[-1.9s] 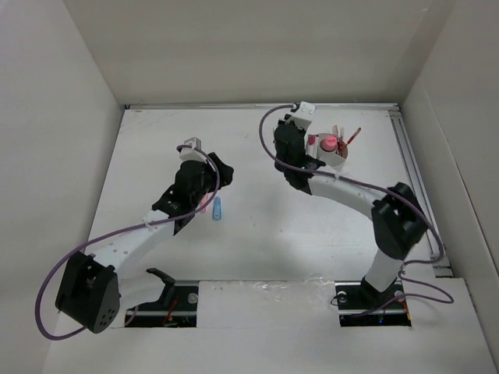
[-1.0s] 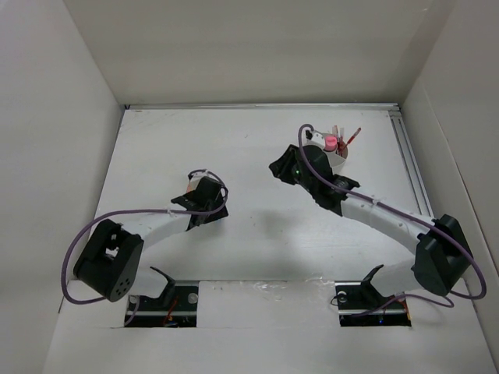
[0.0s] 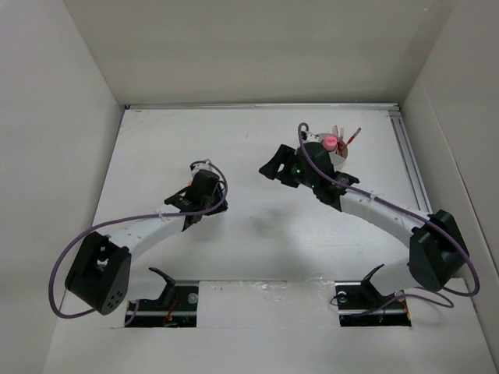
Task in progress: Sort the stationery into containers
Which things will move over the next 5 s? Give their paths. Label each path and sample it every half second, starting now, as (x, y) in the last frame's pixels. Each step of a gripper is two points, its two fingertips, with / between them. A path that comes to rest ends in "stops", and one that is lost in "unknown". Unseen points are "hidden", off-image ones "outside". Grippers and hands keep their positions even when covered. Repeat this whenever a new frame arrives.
blue highlighter: hidden (257, 186) (263, 180) hidden hidden (324, 130) hidden hidden hidden hidden hidden
left gripper: (220, 206)/(226, 208) (249, 194)/(253, 197) (261, 183)/(264, 189) (264, 173)/(272, 191) (259, 171)/(271, 190) (251, 171)/(269, 189) (248, 171)/(268, 188) (249, 171)/(268, 189) (249, 171)/(269, 189) (246, 170)/(264, 188) (228, 176)/(241, 192)
right gripper: (260, 171)/(281, 182) (262, 169)/(286, 180) (264, 173)/(276, 181) (266, 174)/(271, 179) (287, 158)/(290, 161) (313, 136)/(317, 139) (318, 130)/(322, 132) (315, 129)/(320, 132) (310, 132)/(316, 134) (310, 129)/(319, 134) (306, 133)/(313, 143)

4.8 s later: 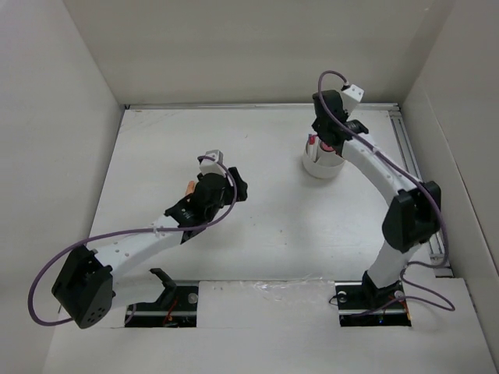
pink highlighter: hidden hidden hidden hidden hidden hidden (256, 177) (260, 181) (263, 179) (295, 143) (324, 122)
left gripper: (235, 168)/(247, 187) (218, 190)/(231, 201) (204, 205)/(217, 209) (201, 205)/(211, 208) (212, 199)/(218, 202) (236, 186)/(241, 190) (254, 178)/(258, 183) (258, 180)/(262, 185) (254, 173)/(265, 187) (245, 166)/(266, 187) (243, 166)/(267, 187)
right gripper: (313, 125)/(321, 136) (294, 146)/(298, 156) (285, 156)/(288, 167) (289, 152)/(293, 163) (283, 156)/(290, 166) (271, 164)/(285, 174) (262, 170)/(279, 180) (260, 173)/(269, 180) (262, 169)/(266, 174) (296, 134)/(300, 139) (326, 114)/(330, 119)

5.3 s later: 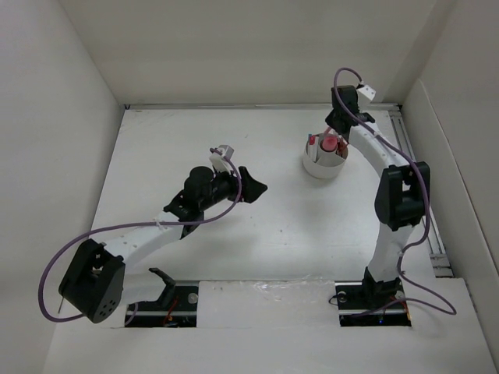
left gripper: (243, 167)/(267, 188) (243, 167)/(267, 188) (243, 167)/(267, 188) (232, 177)/(251, 191) (217, 190)/(231, 196) (205, 196)/(218, 199) (198, 195)/(210, 198) (194, 194)/(205, 197) (195, 194)/(202, 196) (207, 191)/(212, 193) (235, 185)/(238, 189)
right gripper: (327, 121)/(331, 125) (320, 125)/(326, 130) (316, 125)/(325, 132) (304, 139)/(312, 147) (290, 156)/(295, 166) (278, 167)/(283, 178) (279, 165)/(285, 176) (280, 164)/(285, 175) (279, 164)/(284, 175) (273, 166)/(285, 178) (264, 174)/(282, 184)

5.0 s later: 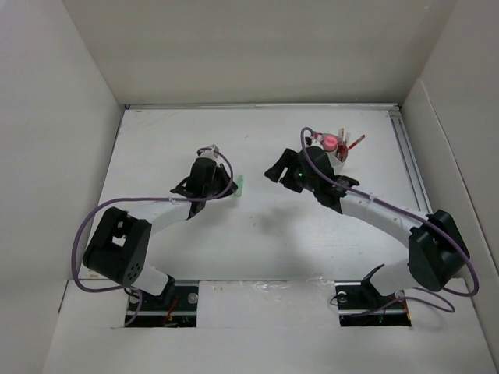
green highlighter: (239, 185) (257, 195) (269, 217) (286, 232) (285, 232) (286, 216) (292, 182) hidden hidden hidden hidden
left gripper: (235, 185)/(237, 189) (250, 186)/(252, 189) (256, 186)/(258, 189) (247, 183)/(249, 186) (245, 183)/(247, 186) (246, 185)/(249, 188) (246, 184)/(249, 188) (246, 184)/(248, 187) (245, 184)/(247, 187) (232, 181)/(237, 186) (211, 176)/(220, 184)
right gripper: (264, 174)/(282, 184) (261, 177)/(278, 185) (260, 178)/(273, 185) (277, 193)/(285, 197) (281, 217)/(292, 223) (285, 208)/(292, 211) (304, 169)/(308, 173) (326, 158)/(331, 162) (321, 159)/(326, 163) (314, 162)/(319, 168) (307, 168)/(312, 176)

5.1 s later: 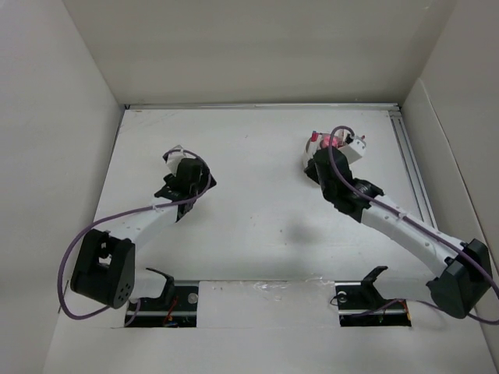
orange highlighter: hidden (189, 191) hidden hidden hidden (244, 188) (254, 193) (264, 197) (264, 195) (271, 191) (313, 156)
left gripper: (206, 175)/(216, 184) (185, 191)/(195, 192) (186, 192)/(195, 193) (200, 190)/(205, 192) (227, 189)/(230, 192) (243, 191)/(246, 195) (252, 196)/(255, 201) (261, 201)/(264, 205) (259, 194)/(266, 203) (256, 183)/(270, 199) (248, 166)/(272, 187)
right gripper: (305, 169)/(310, 178) (284, 183)/(289, 194) (280, 184)/(285, 195) (272, 187)/(281, 199) (261, 188)/(277, 199) (254, 186)/(273, 194) (255, 180)/(274, 189) (258, 176)/(275, 186) (264, 180)/(274, 188) (269, 182)/(274, 187) (317, 147)/(321, 154)

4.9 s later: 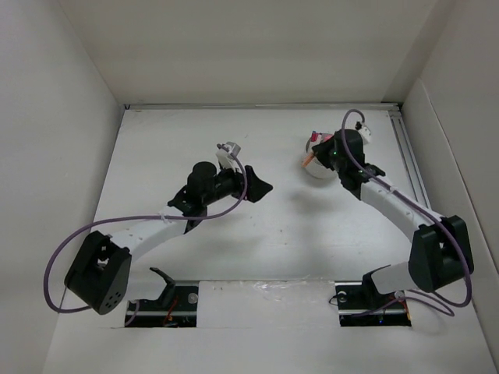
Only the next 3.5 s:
orange highlighter: (310, 158) hidden hidden hidden hidden hidden hidden (334, 161)
left gripper: (249, 166)/(272, 187) (246, 168)/(270, 189) (243, 170)/(268, 190) (242, 170)/(268, 190) (240, 172)/(265, 190) (229, 178)/(251, 186) (219, 185)/(241, 190) (209, 191)/(231, 194)
right gripper: (313, 149)/(317, 155) (318, 153)/(322, 158) (318, 158)/(323, 162) (313, 158)/(320, 163) (313, 162)/(322, 170) (304, 180)/(316, 192) (296, 192)/(309, 205) (288, 203)/(302, 219)

